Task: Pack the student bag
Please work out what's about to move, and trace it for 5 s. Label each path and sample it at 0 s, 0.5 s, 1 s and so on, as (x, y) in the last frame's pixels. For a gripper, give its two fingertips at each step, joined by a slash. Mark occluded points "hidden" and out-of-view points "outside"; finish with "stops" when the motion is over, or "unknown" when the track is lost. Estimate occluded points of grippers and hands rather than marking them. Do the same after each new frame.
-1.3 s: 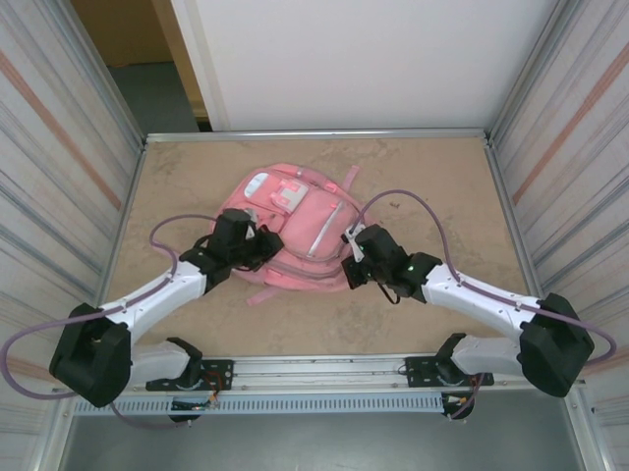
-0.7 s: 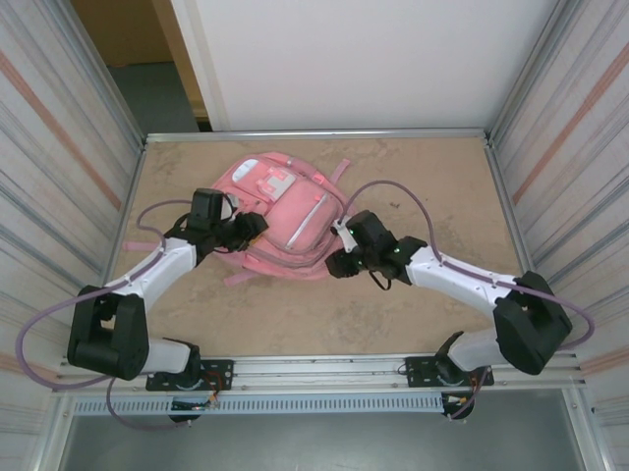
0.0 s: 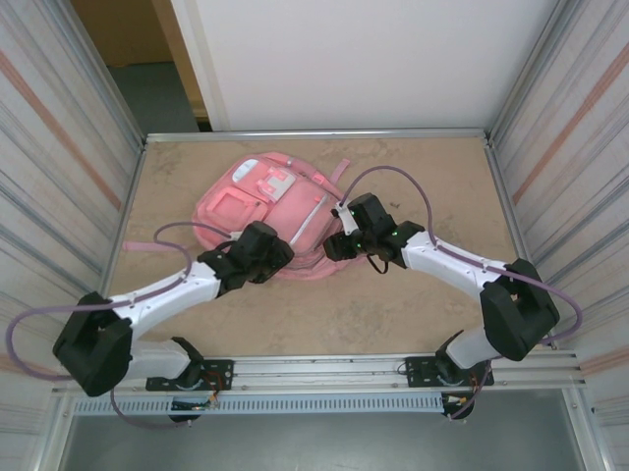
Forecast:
pink backpack: (272, 216) (272, 215) (272, 213) (273, 212) (274, 209) (273, 216) (276, 227) (276, 227) (277, 226) (281, 224) (292, 222)
robot's left gripper: (274, 264)/(288, 253) (292, 249)/(303, 241) (294, 251)/(306, 241) (293, 260)/(307, 248) (299, 242)/(299, 242) (276, 236)/(277, 236) (273, 248)/(274, 247) (274, 246)/(275, 245) (271, 246)/(272, 245) (255, 242)/(255, 241) (238, 219)/(244, 207)
robot's right gripper: (327, 248)/(341, 241) (329, 251)/(344, 245) (329, 254)/(344, 247) (334, 258)/(349, 251) (333, 259)/(349, 251) (315, 254)/(332, 240) (297, 263)/(310, 247) (295, 262)/(308, 248) (300, 254)/(301, 253) (328, 234)/(328, 234) (296, 251)/(297, 251)

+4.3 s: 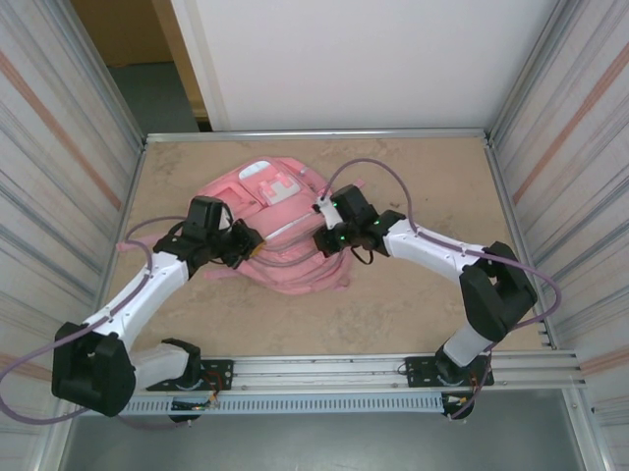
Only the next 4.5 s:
pink backpack: (277, 225) (288, 223) (293, 222) (292, 223) (291, 224) (292, 227) (302, 231) (307, 233) stops
robot's left gripper: (262, 243)/(263, 242) (244, 226)/(245, 225) (232, 239)/(240, 223) (246, 255)/(254, 242) (249, 245)/(249, 244) (248, 244)/(248, 244) (275, 253)/(276, 252) (242, 223)/(277, 217) (182, 248)/(218, 250) (195, 226)/(228, 230)
robot's right gripper: (317, 241)/(317, 241) (315, 241)/(315, 241) (286, 261)/(286, 261) (269, 270)/(269, 269) (275, 268)/(276, 267) (314, 246)/(320, 242) (351, 225)/(372, 221) (421, 220)/(460, 224) (423, 245)/(457, 249) (423, 221)/(456, 225)

